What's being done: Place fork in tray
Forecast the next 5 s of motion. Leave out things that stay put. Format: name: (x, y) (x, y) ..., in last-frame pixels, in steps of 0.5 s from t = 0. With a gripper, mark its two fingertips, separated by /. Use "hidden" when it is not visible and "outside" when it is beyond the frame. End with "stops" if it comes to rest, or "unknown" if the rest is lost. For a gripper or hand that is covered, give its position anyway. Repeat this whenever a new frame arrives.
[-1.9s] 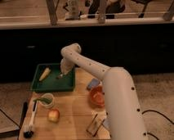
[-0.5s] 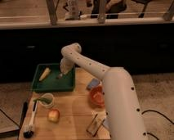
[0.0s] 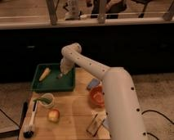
metal fork: (65, 73) (66, 73) (65, 76) (65, 79) stops
robot's right gripper: (66, 76)/(63, 73) (70, 79)/(60, 70) stops

